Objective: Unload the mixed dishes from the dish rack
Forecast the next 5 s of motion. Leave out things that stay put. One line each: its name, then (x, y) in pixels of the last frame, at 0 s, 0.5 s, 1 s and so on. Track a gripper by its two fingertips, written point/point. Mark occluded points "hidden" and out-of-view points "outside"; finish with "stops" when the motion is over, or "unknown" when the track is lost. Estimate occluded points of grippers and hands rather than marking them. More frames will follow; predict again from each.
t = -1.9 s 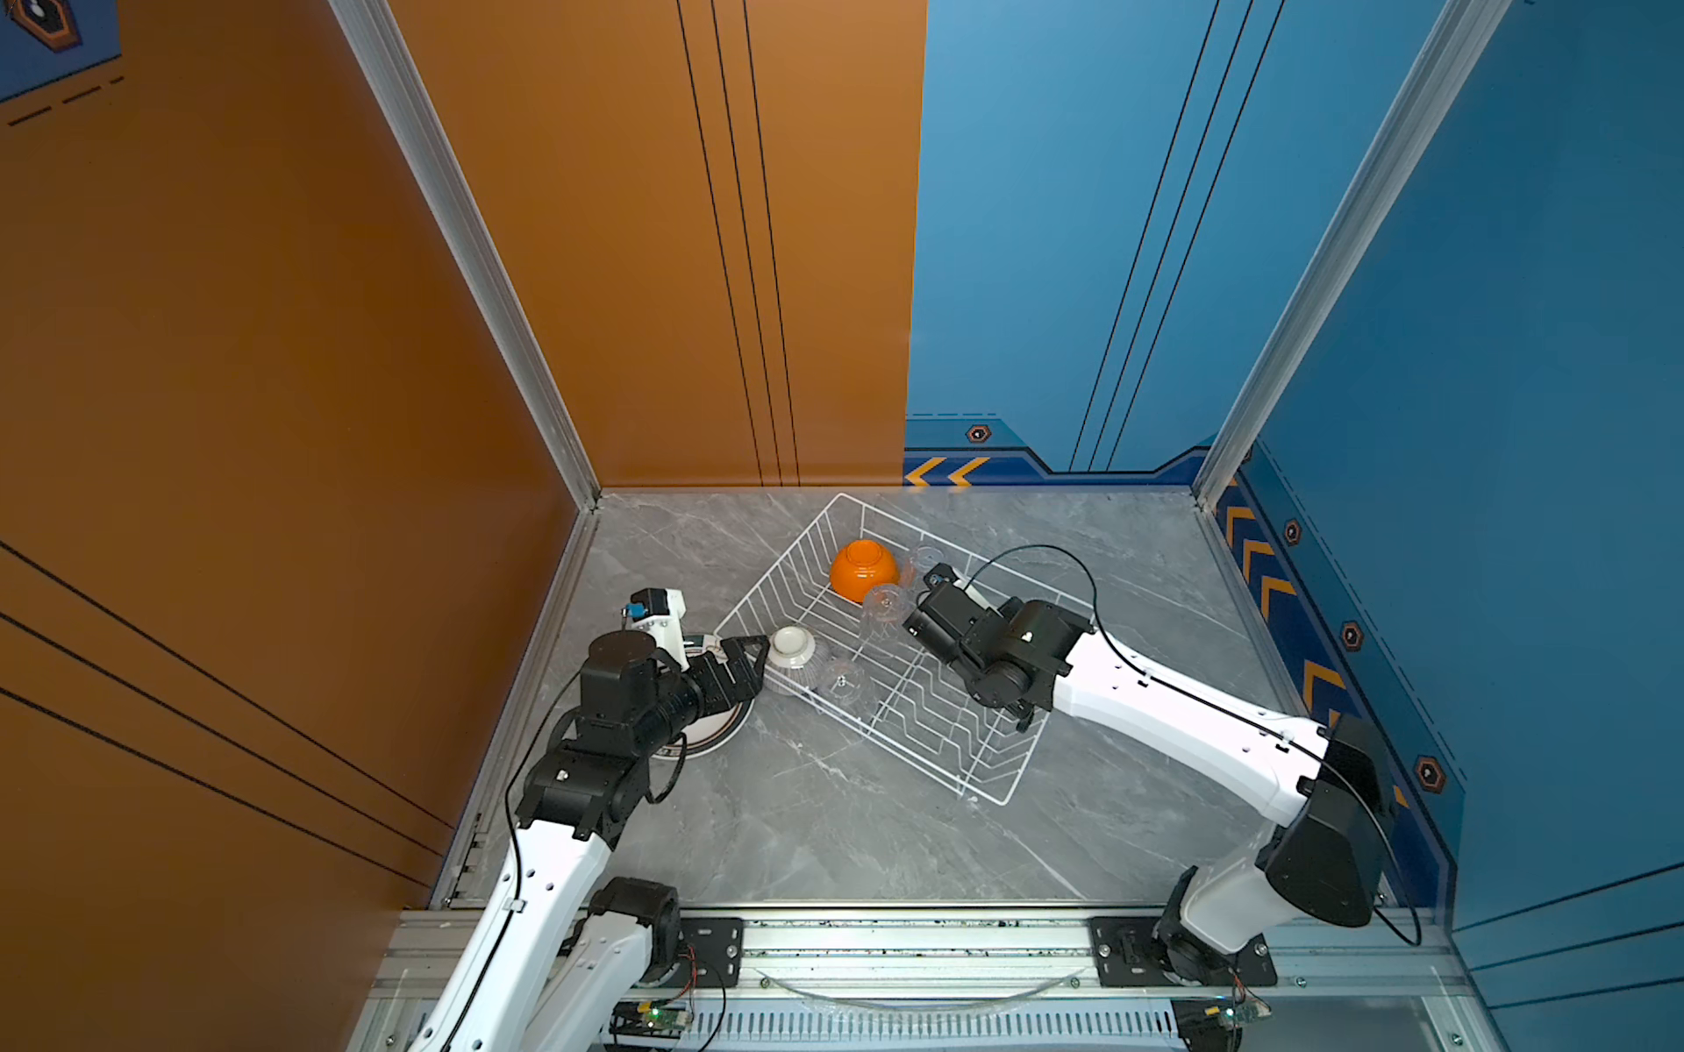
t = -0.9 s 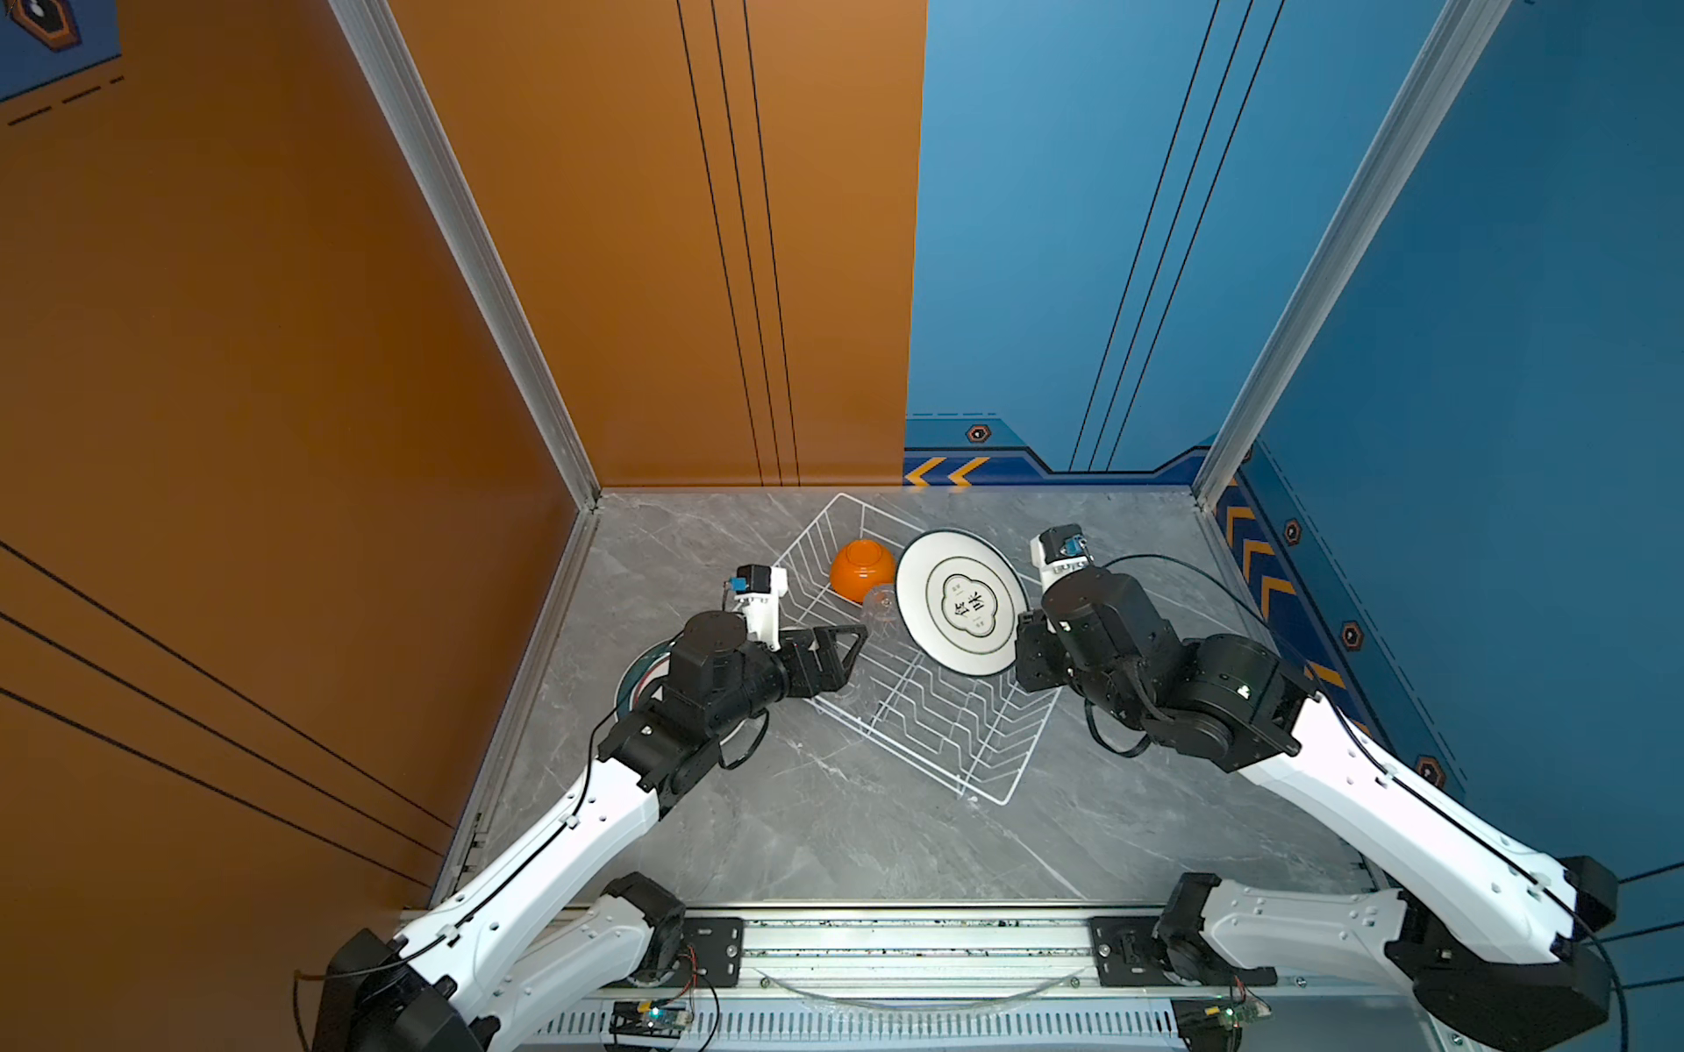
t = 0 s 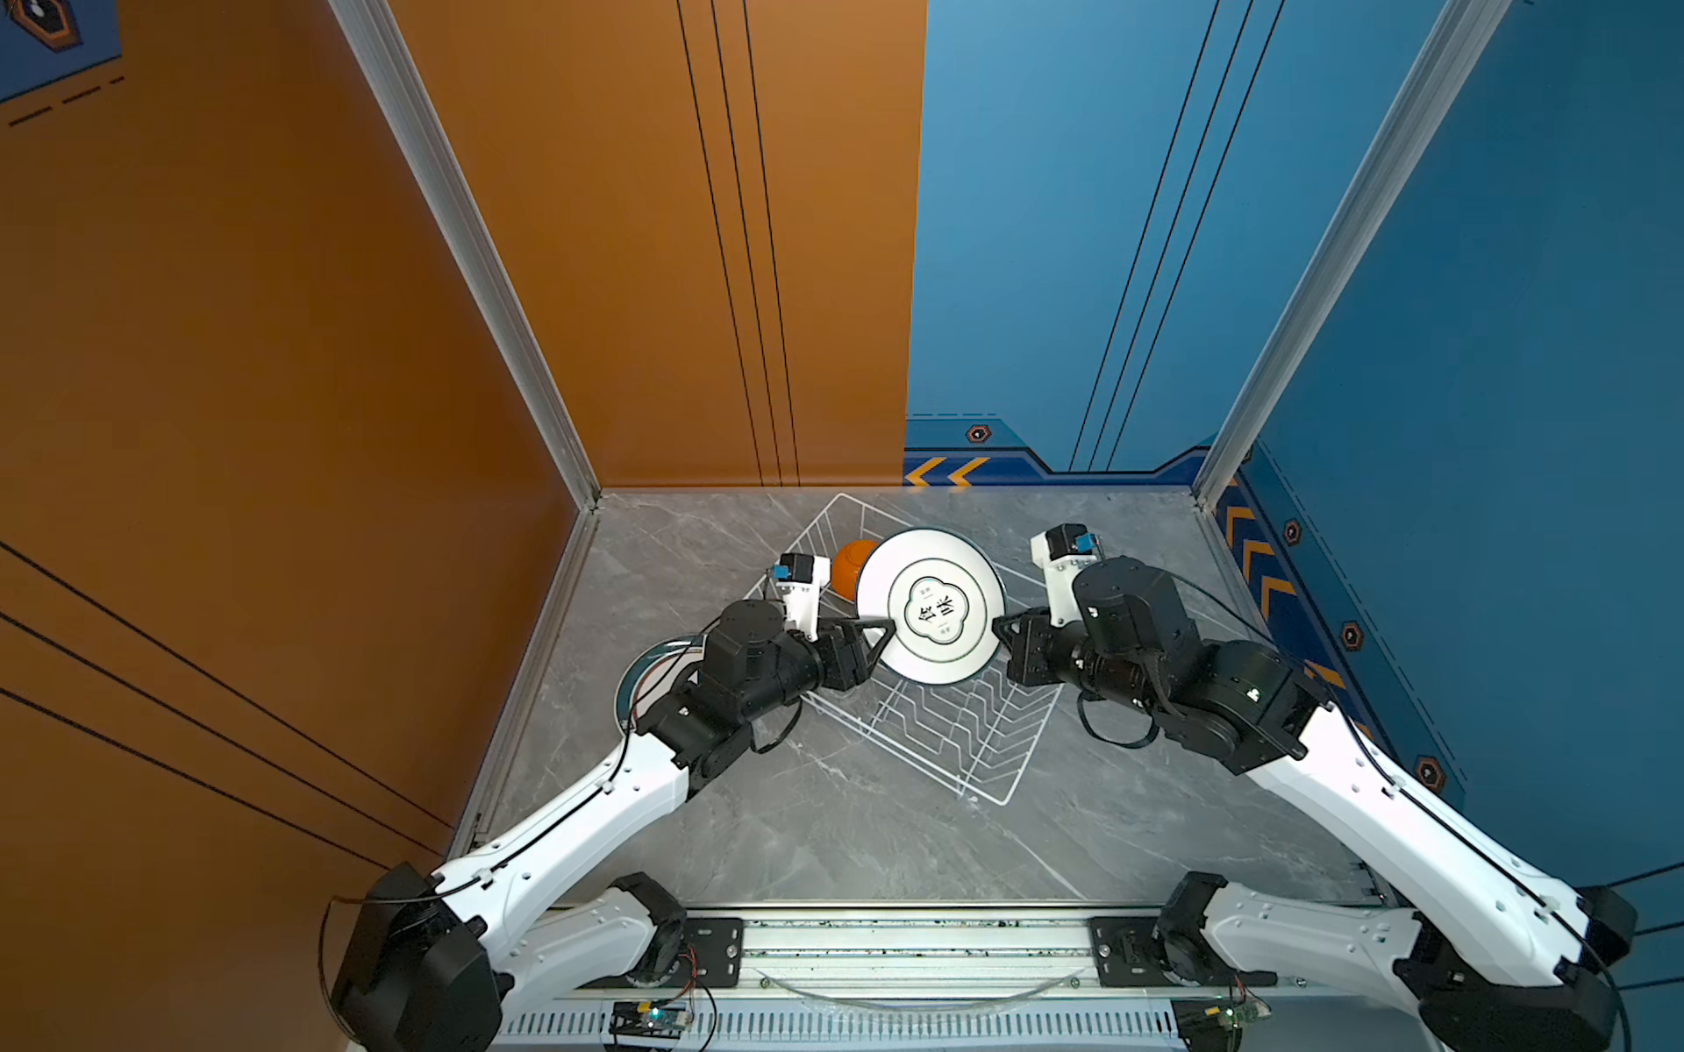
white plate with dark rim: (931, 605) (929, 605) (939, 600) (952, 602) (926, 598) (898, 592) (841, 588) (725, 623) (677, 665) (659, 668) (663, 690)
robot's left gripper: (864, 623)/(895, 626) (874, 619)/(896, 621) (878, 610)/(884, 610) (886, 607)/(891, 607) (891, 605)/(894, 605) (858, 604)/(862, 603) (783, 597)/(787, 595) (660, 657)/(663, 654) (629, 701)/(632, 697) (618, 707)/(621, 703) (620, 733)/(622, 728)
robot's right gripper: (996, 624)/(998, 624) (991, 624)/(993, 624) (1002, 622)/(1004, 622) (987, 631)/(1015, 635) (969, 628)/(1023, 637) (972, 624)/(1032, 629) (981, 623)/(1043, 626) (989, 637)/(1052, 638) (1008, 650)/(1070, 651) stops

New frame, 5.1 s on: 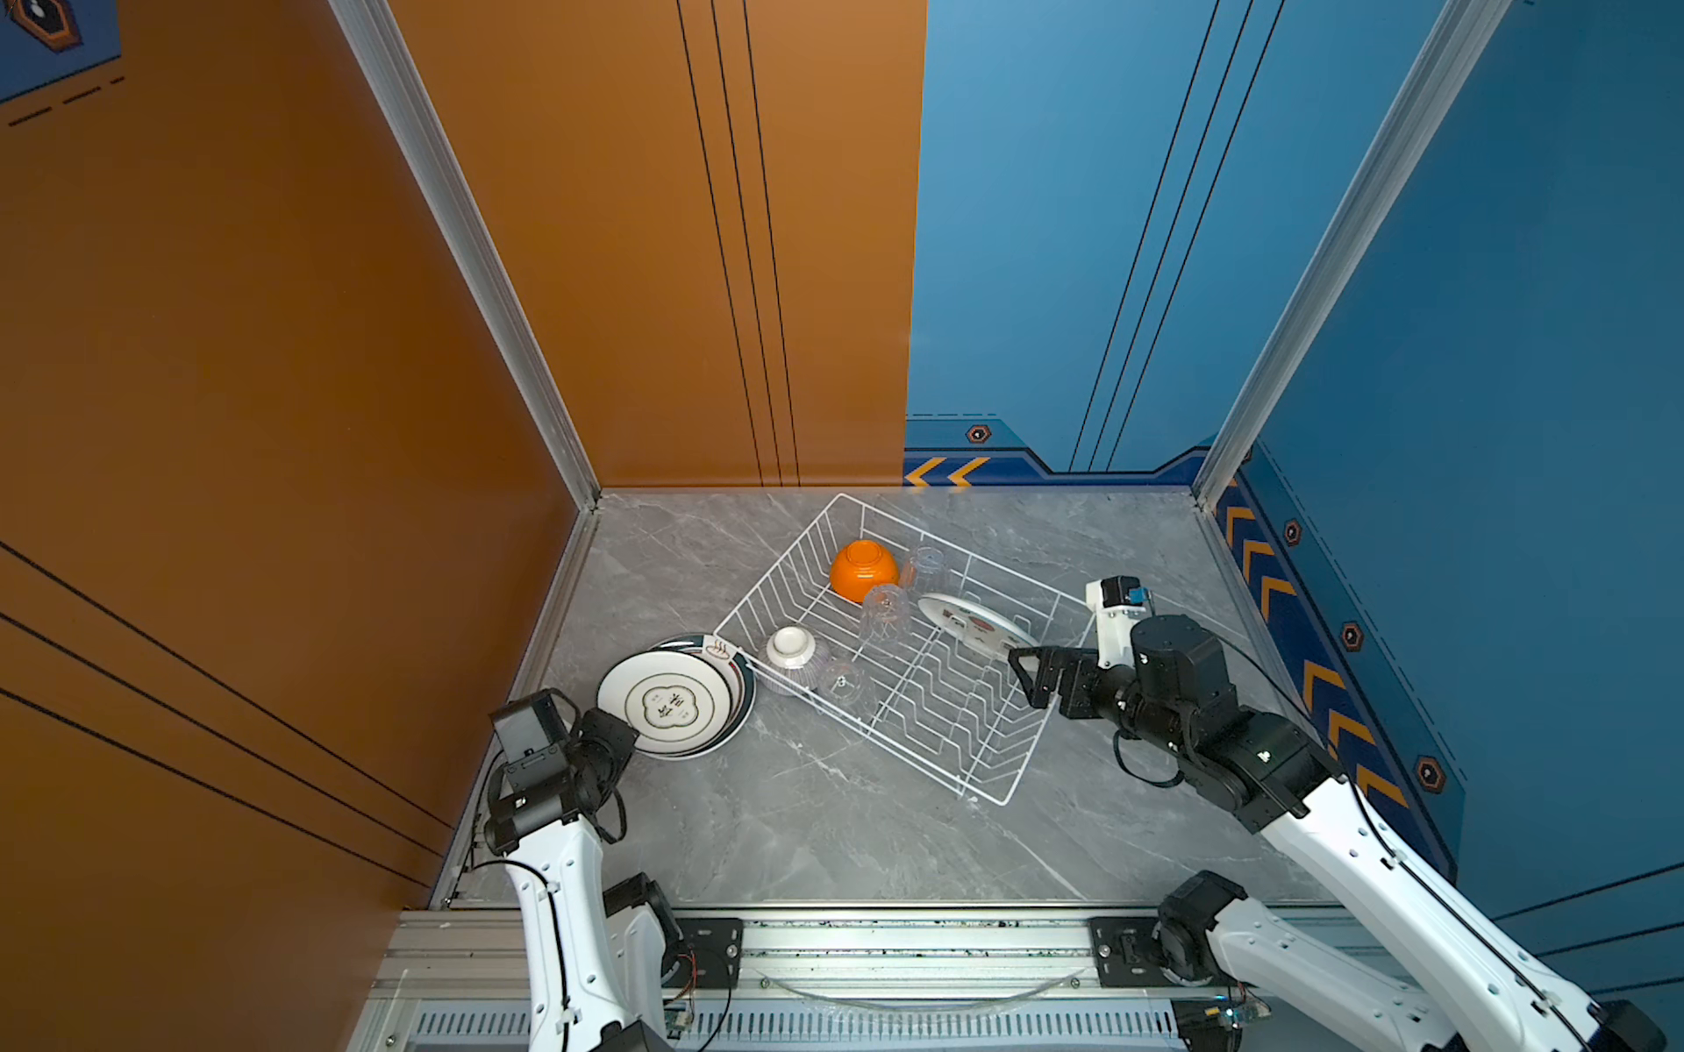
watermelon pattern plate: (976, 626) (976, 626) (976, 626) (976, 626) (976, 626) (979, 623) (986, 631) (993, 648) (1001, 665) (994, 669) (987, 664)
robot's left gripper: (622, 737)/(624, 732) (634, 732)/(637, 728) (624, 746)/(657, 693) (657, 687)/(703, 645) (693, 666)/(748, 637) (711, 654)/(767, 631) (725, 656)/(782, 635) (745, 659)/(801, 639) (780, 651)/(833, 634) (792, 649)/(844, 635) (815, 658)/(867, 646)
robot's right gripper: (1011, 656)/(1071, 658) (1009, 660)/(1069, 662) (999, 665)/(1063, 663) (975, 651)/(1044, 634) (980, 635)/(1019, 618) (1008, 624)/(1019, 619) (1026, 627)/(1034, 623) (1045, 618)/(1052, 615) stops

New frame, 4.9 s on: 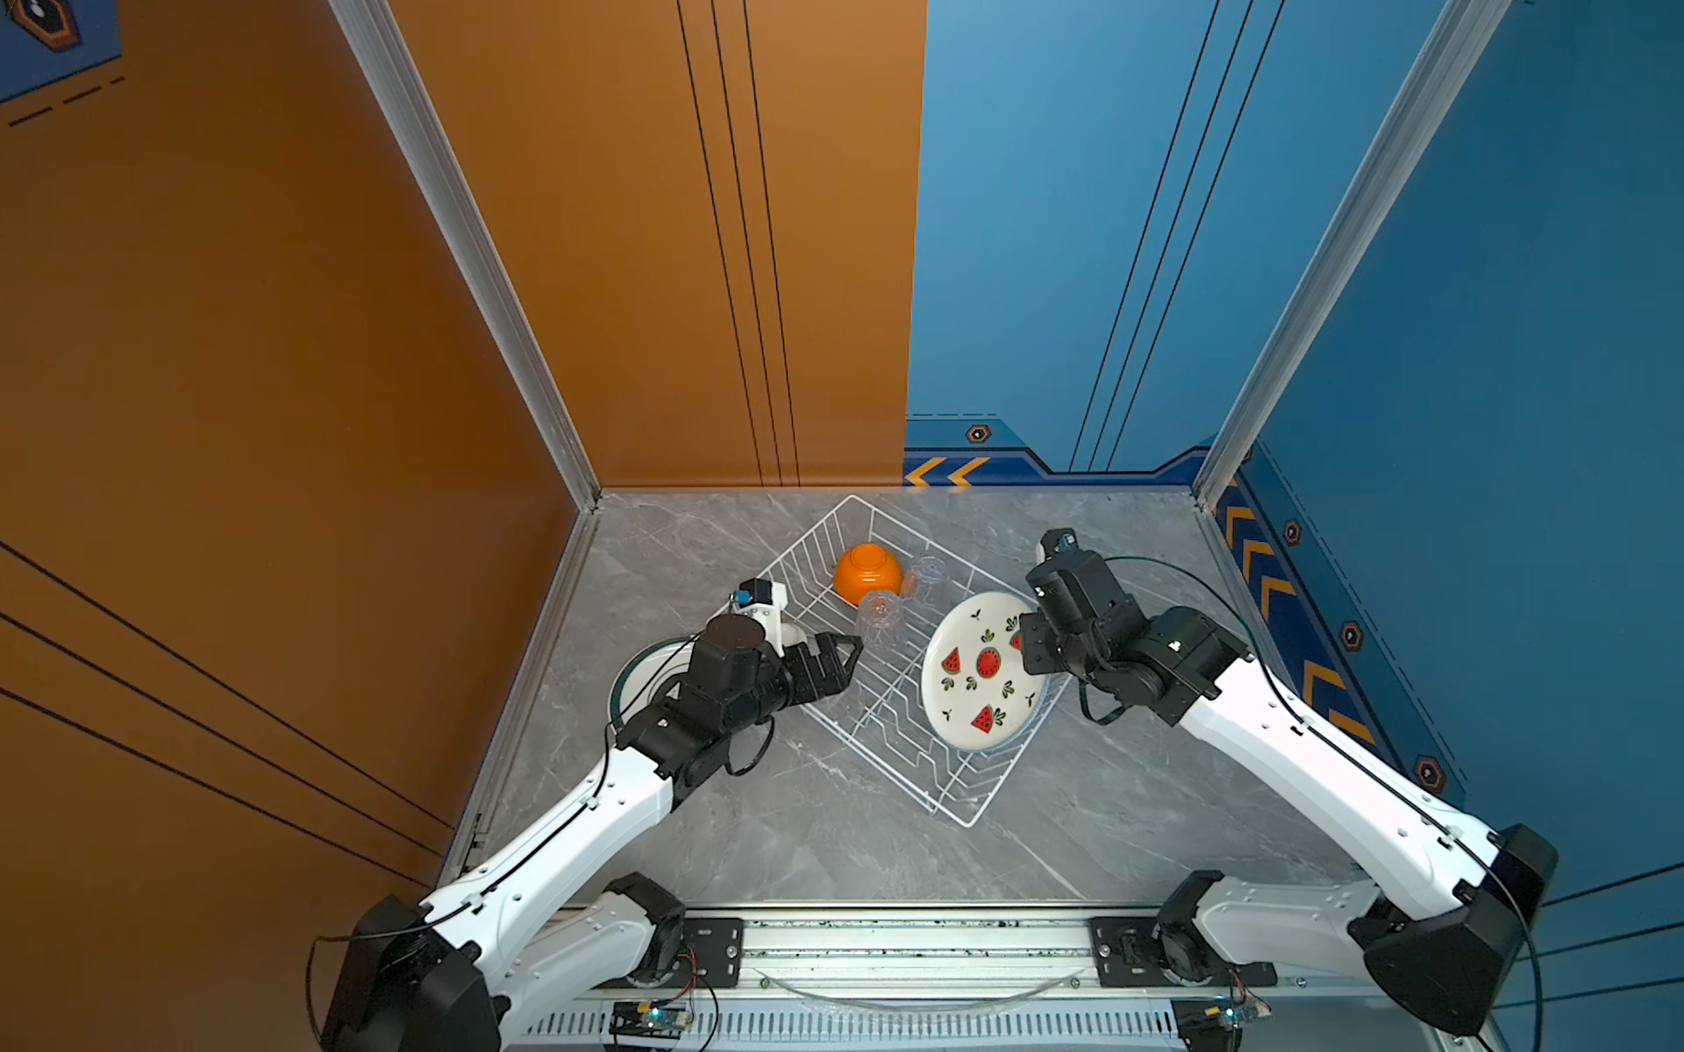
watermelon pattern plate: (987, 671) (988, 647) (985, 635) (979, 628) (976, 627) (970, 619) (962, 610) (960, 610) (945, 639) (833, 629) (708, 690)
robot's left gripper: (809, 656)/(861, 644) (833, 662)/(884, 649) (868, 640)/(918, 625) (894, 637)/(937, 622) (914, 623)/(940, 612) (912, 612)/(929, 602) (915, 595)/(922, 589) (914, 584)/(917, 581) (897, 607)/(901, 604) (783, 598)/(789, 595) (643, 682)/(648, 676)
robot's right gripper: (1039, 625)/(1043, 624) (1046, 609)/(1050, 609) (1062, 601)/(1066, 601) (1052, 599)/(1056, 600) (1049, 603)/(1053, 604) (1046, 595)/(1049, 597) (1040, 596)/(1043, 598) (1021, 600)/(1041, 610) (1016, 576)/(1059, 597) (1019, 582)/(1068, 602) (1032, 600)/(1090, 617)

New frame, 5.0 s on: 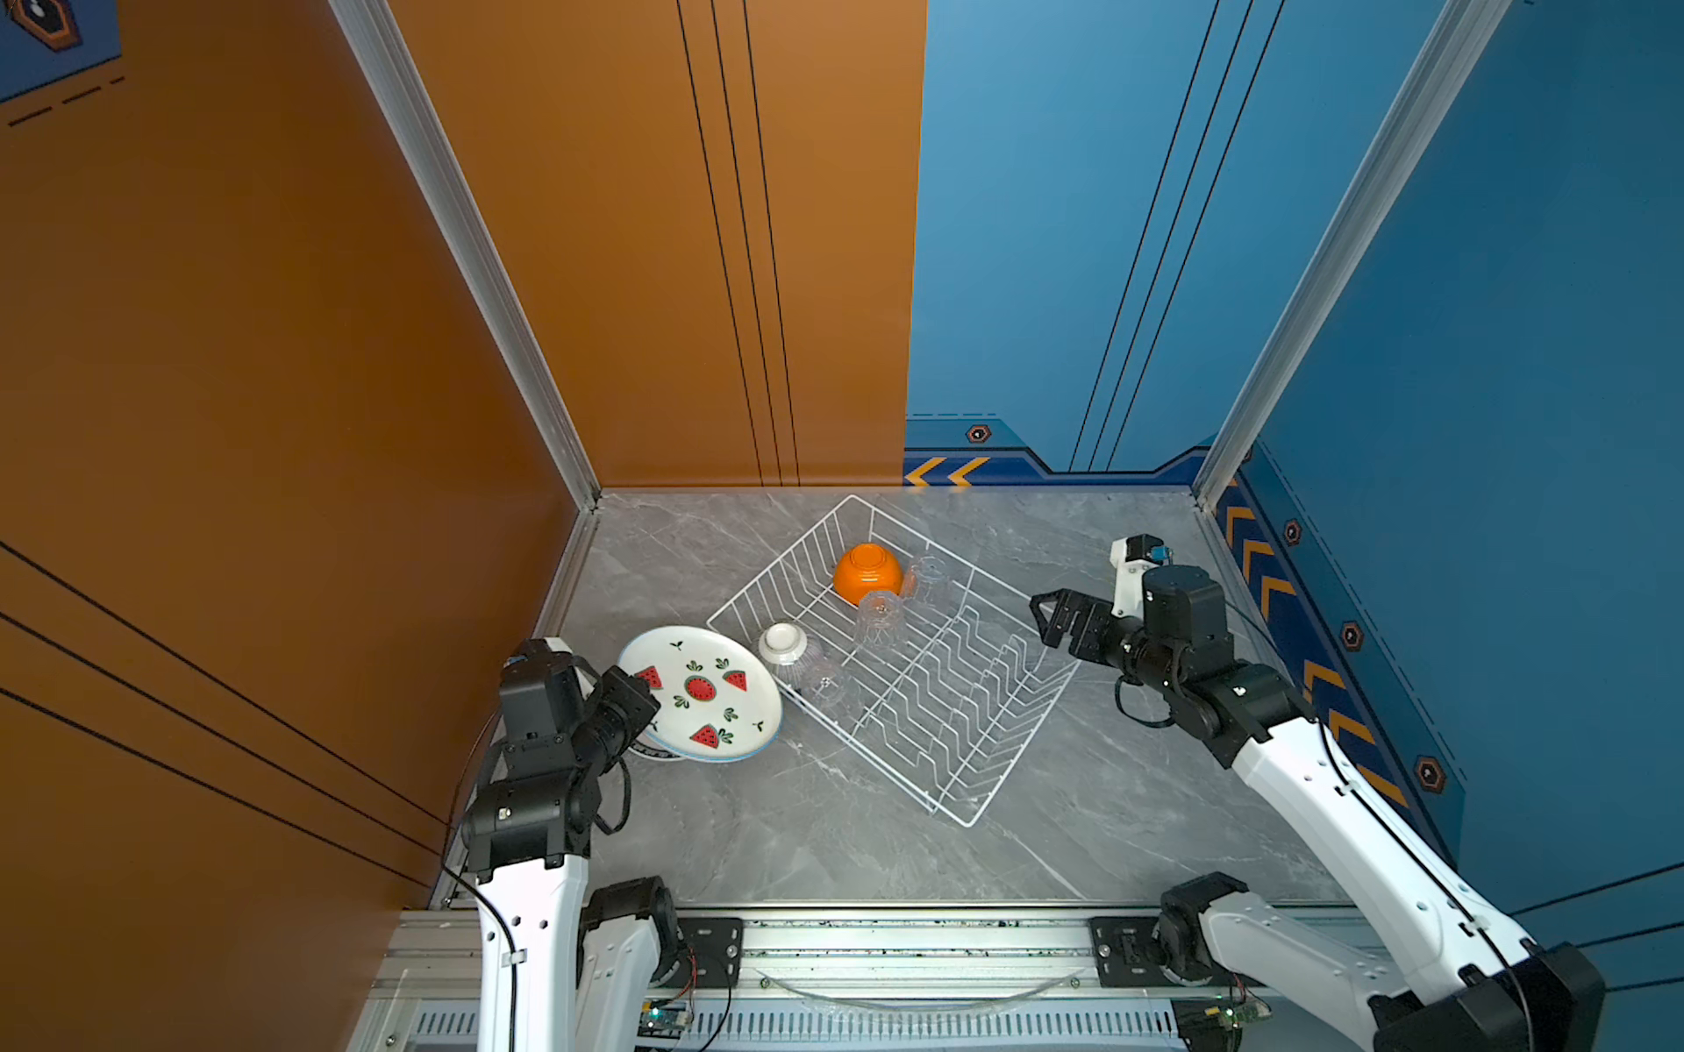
robot's left gripper: (639, 688)/(645, 682) (624, 712)/(628, 704) (615, 712)/(619, 704) (618, 693)/(622, 686) (627, 678)/(631, 672) (619, 703)/(656, 649) (621, 719)/(667, 667) (605, 731)/(659, 682) (596, 710)/(653, 663) (665, 655)/(722, 626) (689, 654)/(745, 635)
robot's right gripper: (1034, 602)/(1092, 619) (1057, 618)/(1116, 635) (1068, 622)/(1128, 641) (1065, 624)/(1123, 643) (1064, 627)/(1123, 647) (1063, 628)/(1121, 649) (1052, 633)/(1113, 651) (1048, 626)/(1113, 636) (1035, 620)/(1101, 624) (997, 608)/(1058, 603) (1011, 607)/(1049, 602)

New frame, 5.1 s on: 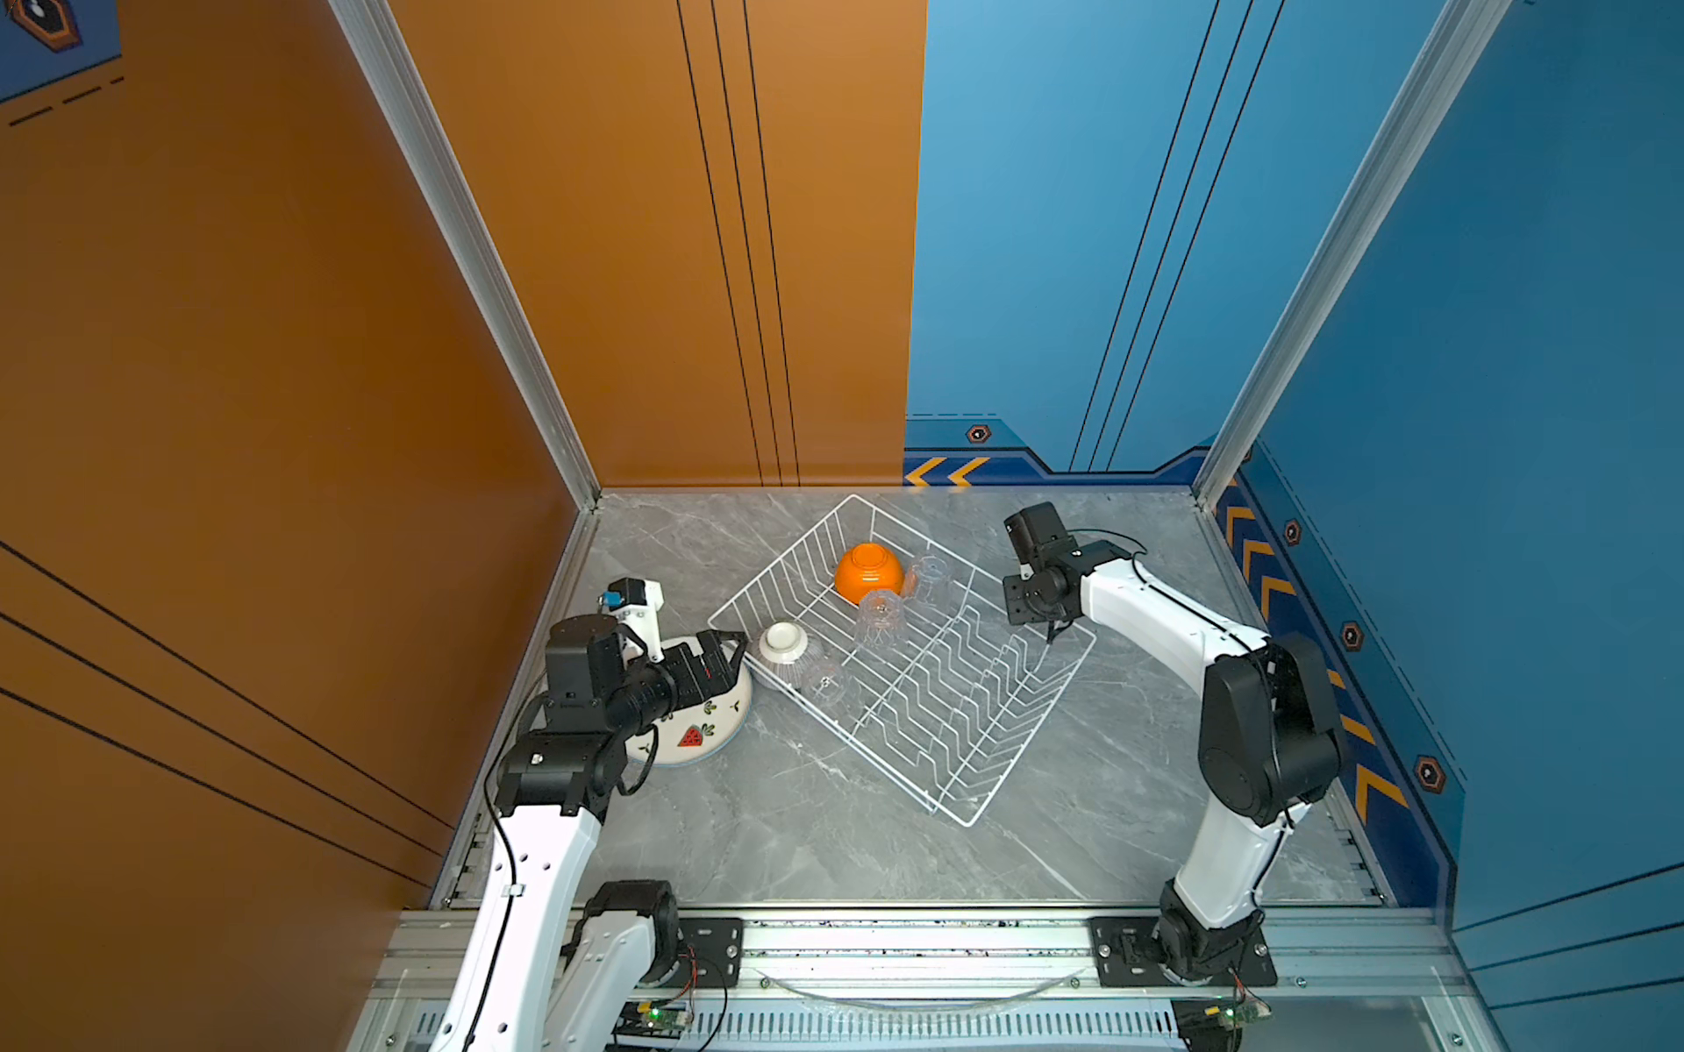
white wire dish rack: (902, 655) (910, 654) (926, 643) stops
orange bowl: (868, 573) (883, 570) (910, 561) (929, 555) (929, 555) hidden (929, 555) stops
small white bowl: (782, 642) (790, 631) (815, 606) (832, 589) stops
clear glass: (881, 615) (889, 609) (908, 600) (921, 594) (921, 594) hidden hidden hidden hidden hidden hidden
clear glass: (924, 579) (937, 578) (962, 577) (979, 576) hidden hidden hidden hidden hidden hidden hidden
clear glass: (821, 676) (823, 665) (836, 642) (845, 626) (845, 626) (845, 626) (845, 626) (845, 626) (845, 626) hidden hidden
robot's left gripper: (688, 657)/(745, 639) (689, 661)/(746, 644) (698, 663)/(753, 644) (714, 675)/(768, 661) (713, 686)/(767, 674) (713, 686)/(768, 674) (714, 686)/(768, 674) (710, 687)/(765, 672) (706, 690)/(760, 672) (739, 672)/(786, 654) (799, 637)/(843, 629)
robot's right gripper: (1016, 606)/(1049, 602) (1038, 614)/(1059, 612) (1061, 633)/(1110, 639) (980, 600)/(1044, 600) (896, 591)/(956, 587) (892, 590)/(952, 588) (898, 599)/(946, 599) (900, 598)/(945, 599) (907, 595)/(954, 600) (903, 595)/(948, 603) (898, 580)/(934, 594)

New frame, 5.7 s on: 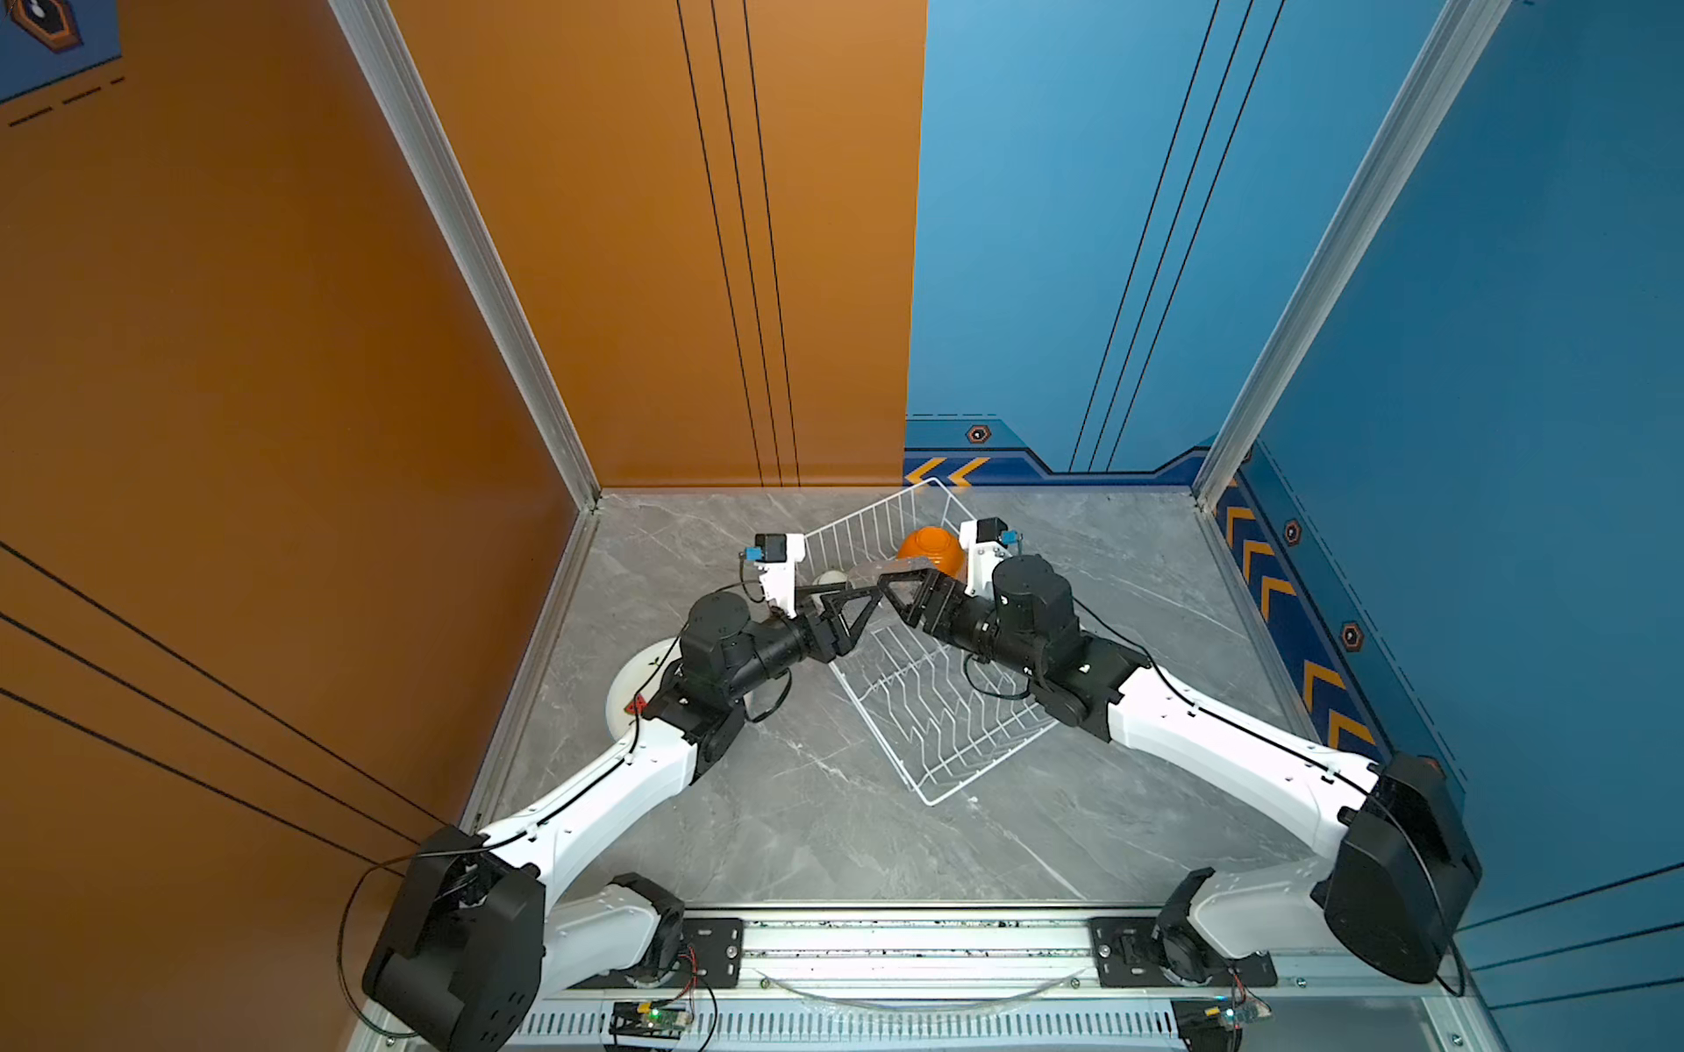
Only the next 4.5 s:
clear glass: (889, 584) (891, 575) (887, 573) (864, 575) (814, 579) hidden hidden hidden hidden hidden
robot's left gripper: (854, 587)/(882, 593) (887, 598)/(905, 608) (895, 599)/(901, 603) (874, 589)/(876, 591) (834, 600)/(838, 600) (720, 573)/(725, 572) (695, 540)/(700, 538) (702, 564)/(706, 563) (708, 579)/(713, 579) (698, 585)/(739, 576)
robot's right gripper: (882, 581)/(913, 596) (883, 571)/(906, 589) (879, 563)/(898, 583) (877, 569)/(901, 591) (904, 564)/(935, 587) (929, 593)/(984, 606) (945, 618)/(1010, 621) (955, 619)/(1019, 621) (944, 629)/(1006, 630) (933, 635)/(994, 635)

